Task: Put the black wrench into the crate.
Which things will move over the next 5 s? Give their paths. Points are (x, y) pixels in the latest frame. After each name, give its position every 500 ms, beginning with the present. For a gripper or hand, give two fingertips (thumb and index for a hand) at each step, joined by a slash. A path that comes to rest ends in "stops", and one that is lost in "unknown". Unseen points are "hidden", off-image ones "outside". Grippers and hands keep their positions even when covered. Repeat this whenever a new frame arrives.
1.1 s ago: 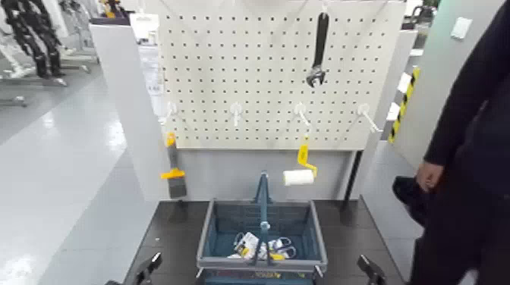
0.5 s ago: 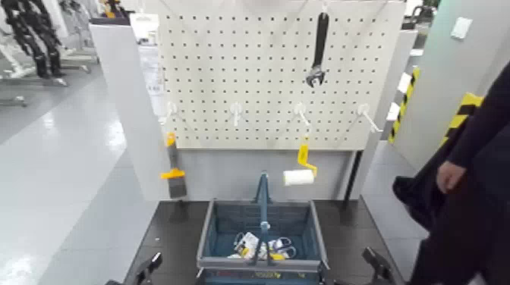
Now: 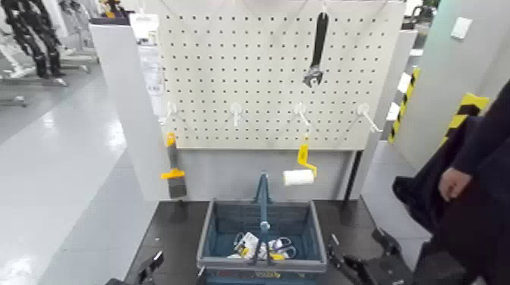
black adjustable wrench: (317, 51) (318, 51) (319, 51) (318, 51) (318, 51) (318, 51) (318, 51) (319, 50) (321, 45) (323, 38) (320, 47)
left gripper: (162, 252)/(203, 269) (166, 249)/(207, 266) (171, 246)/(212, 263) (174, 244)/(215, 261) (177, 241)/(218, 259) (180, 239)/(221, 256) stops
right gripper: (331, 237)/(377, 230) (332, 199)/(374, 191) (330, 158)/(369, 148) (328, 124)/(365, 114) (324, 93)/(359, 83) (315, 73)/(348, 63) (311, 64)/(336, 55) (310, 58)/(324, 54) (312, 52)/(323, 50) (314, 45)/(325, 44) (310, 53)/(322, 51)

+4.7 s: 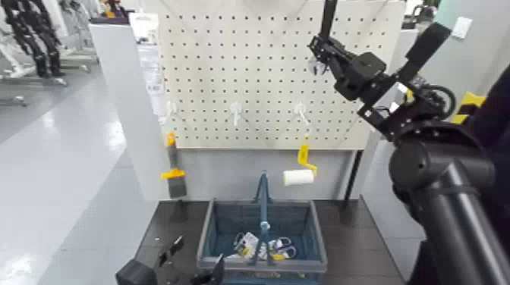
black adjustable wrench: (324, 34) (316, 55) (308, 108) (303, 145) (298, 182) (289, 207) (279, 228) (272, 244) (269, 248) stops
right gripper: (314, 41)/(326, 39) (308, 61)/(319, 59) (299, 114)/(309, 112) (296, 149)/(306, 147) (292, 185)/(302, 182) (286, 203)/(297, 200) (279, 217)/(292, 213) (281, 224)/(297, 218) (295, 224)/(318, 217) (308, 236)/(339, 231) (320, 248)/(360, 245)
human hand: outside outside (447, 196)/(439, 201) (446, 197)/(439, 202) (446, 198)/(439, 204) (445, 198)/(439, 203) (445, 197)/(438, 203) (444, 195)/(438, 201) (432, 195)/(426, 200) (380, 207)/(371, 206) (328, 219)/(316, 212)

